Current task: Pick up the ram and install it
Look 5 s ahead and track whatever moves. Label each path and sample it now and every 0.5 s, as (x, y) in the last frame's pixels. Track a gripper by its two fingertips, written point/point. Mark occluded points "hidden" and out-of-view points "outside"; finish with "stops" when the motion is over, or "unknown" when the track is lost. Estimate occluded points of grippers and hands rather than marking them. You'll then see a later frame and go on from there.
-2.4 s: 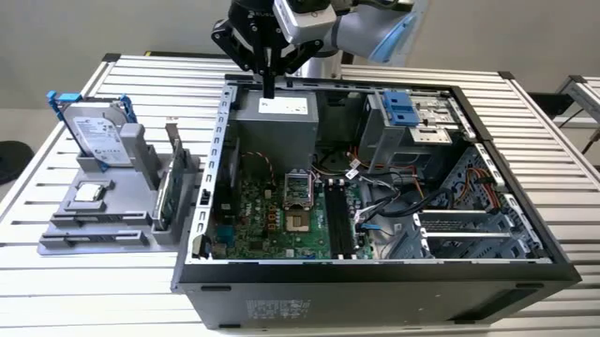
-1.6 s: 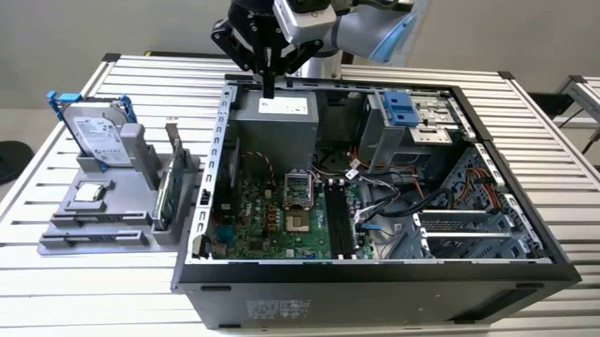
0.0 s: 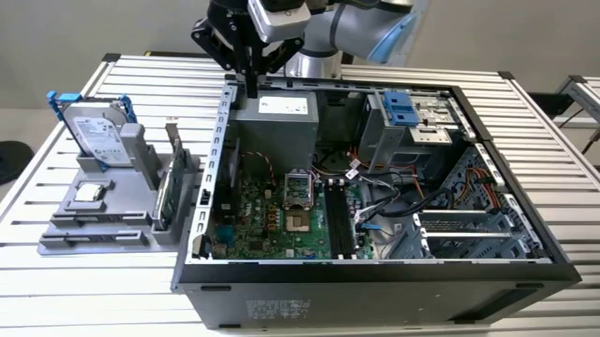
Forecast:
gripper: (251, 94)/(251, 94) (243, 94)/(243, 94) (235, 94)/(235, 94) (226, 94)/(226, 94) (216, 93)/(216, 93) (205, 93)/(205, 93) (195, 93)/(195, 93) (184, 93)/(184, 93) (173, 92)/(173, 92) (161, 92)/(161, 92) (149, 92)/(149, 92)

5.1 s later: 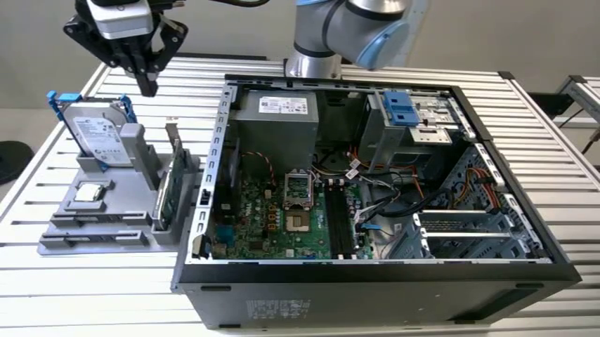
gripper: (146, 92)/(146, 92) (134, 92)/(134, 92) (120, 92)/(120, 92) (106, 92)/(106, 92) (94, 92)/(94, 92) (82, 92)/(82, 92) (71, 92)/(71, 92) (61, 92)/(61, 92) (53, 92)/(53, 92) (49, 92)/(49, 92) (47, 91)/(47, 91)

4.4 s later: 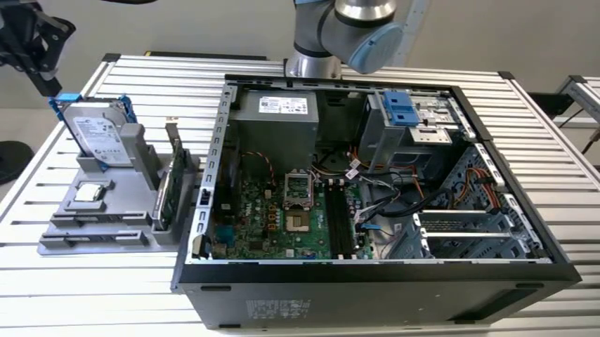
gripper: (49, 92)/(49, 92) (47, 91)/(47, 91) (46, 91)/(46, 91) (46, 91)/(46, 91) (46, 92)/(46, 92) (43, 95)/(43, 95) (39, 101)/(39, 101) (34, 107)/(34, 107) (30, 113)/(30, 113) (26, 117)/(26, 117) (23, 121)/(23, 121)

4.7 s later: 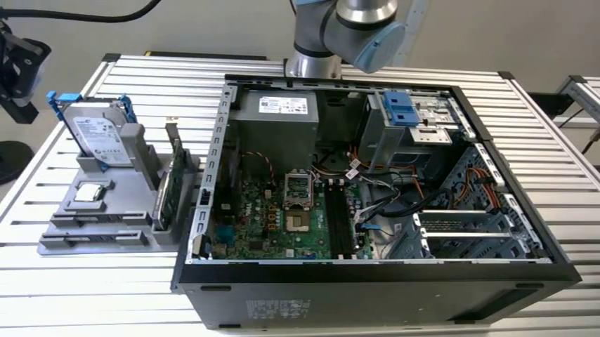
gripper: (25, 119)/(25, 119) (23, 121)/(23, 121) (21, 124)/(21, 124) (19, 126)/(19, 126) (18, 128)/(18, 128) (17, 128)/(17, 128) (17, 128)/(17, 128) (17, 129)/(17, 129) (14, 133)/(14, 133) (13, 137)/(13, 137) (11, 140)/(11, 140)

